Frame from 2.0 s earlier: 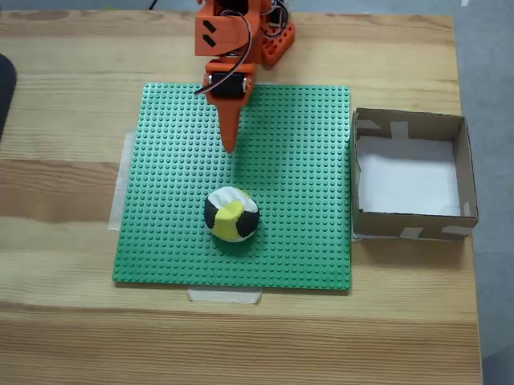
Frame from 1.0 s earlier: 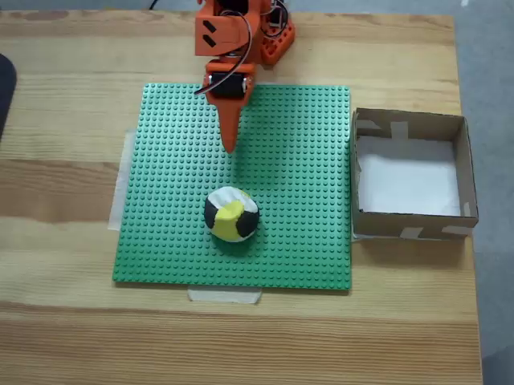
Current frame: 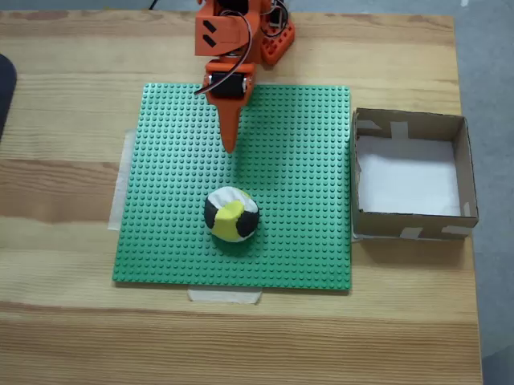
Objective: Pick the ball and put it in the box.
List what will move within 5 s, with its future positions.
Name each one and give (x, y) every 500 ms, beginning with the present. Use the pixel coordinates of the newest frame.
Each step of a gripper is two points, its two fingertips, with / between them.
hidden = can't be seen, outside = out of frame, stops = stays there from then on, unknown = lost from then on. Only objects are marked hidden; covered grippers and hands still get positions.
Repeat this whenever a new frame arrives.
orange robot gripper: (230, 152)/(230, 148) (228, 153)/(229, 149) (227, 154)/(228, 151) (223, 159)/(224, 155) (218, 165)/(219, 160) (213, 176)/(215, 170) (211, 202)/(215, 185) (212, 227)/(221, 188) (218, 229)/(225, 191) (225, 231)/(228, 195) (227, 229)/(229, 196)

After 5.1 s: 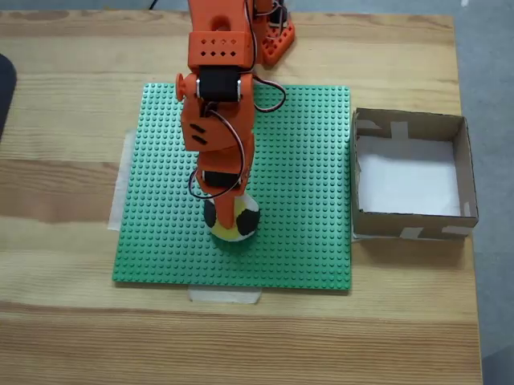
yellow, black and white soft ball: (231, 214) (231, 209) (244, 187) (289, 157) (366, 124) (403, 115) (427, 128) (425, 145) (416, 163) (410, 177) (410, 177)
orange robot gripper: (227, 228)/(229, 196) (228, 214)/(229, 195) (240, 191)/(241, 173) (287, 161)/(283, 143) (366, 127)/(355, 112) (405, 117)/(393, 104) (430, 130)/(416, 116) (437, 138)/(418, 122) (438, 145)/(415, 126) (430, 144)/(406, 126) (383, 113)/(378, 108)

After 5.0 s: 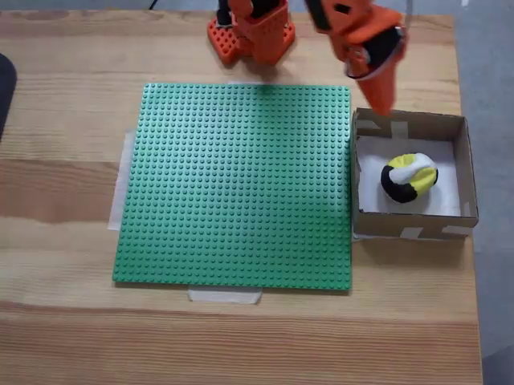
orange robot gripper: (383, 113)/(378, 108) (331, 121)/(328, 117) (279, 128)/(278, 125) (227, 136)/(228, 133) (225, 147)/(226, 144) (229, 146)/(230, 144) (230, 146)/(230, 143) (230, 145)/(231, 142) (229, 146)/(230, 143) (227, 148)/(228, 144) (225, 152)/(225, 149)

